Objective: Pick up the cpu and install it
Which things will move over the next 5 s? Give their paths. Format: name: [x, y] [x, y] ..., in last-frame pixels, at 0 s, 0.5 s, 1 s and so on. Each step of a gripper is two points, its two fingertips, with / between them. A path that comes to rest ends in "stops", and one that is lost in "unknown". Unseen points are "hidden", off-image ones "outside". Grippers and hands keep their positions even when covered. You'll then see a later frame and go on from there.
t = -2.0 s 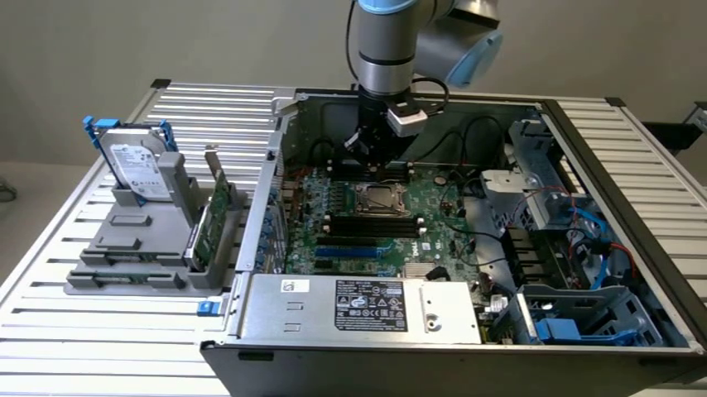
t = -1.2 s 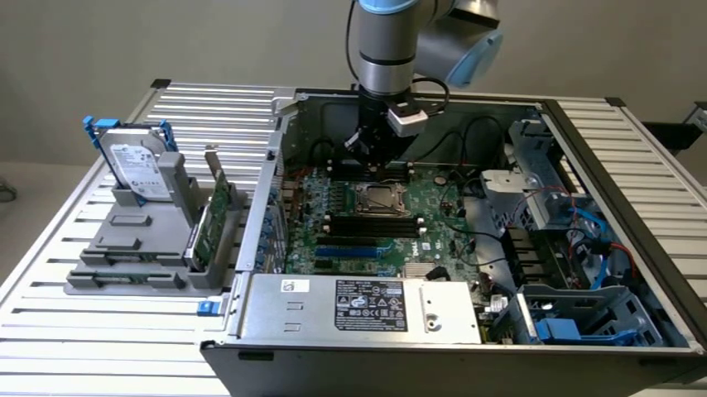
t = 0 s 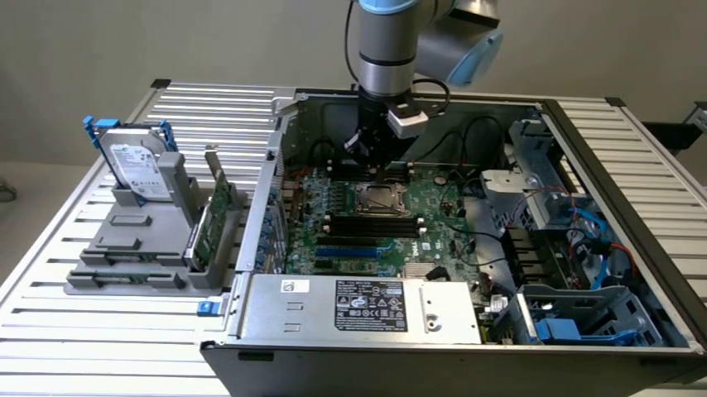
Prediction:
gripper: [378, 179]/[378, 179] [377, 178]/[378, 178] [376, 178]/[376, 178] [374, 177]/[375, 177] [373, 177]/[374, 177] [372, 176]/[373, 176] [372, 176]/[372, 176] [372, 174]/[372, 174] [370, 172]/[371, 172] [367, 171]/[368, 171] [365, 169]/[365, 169]

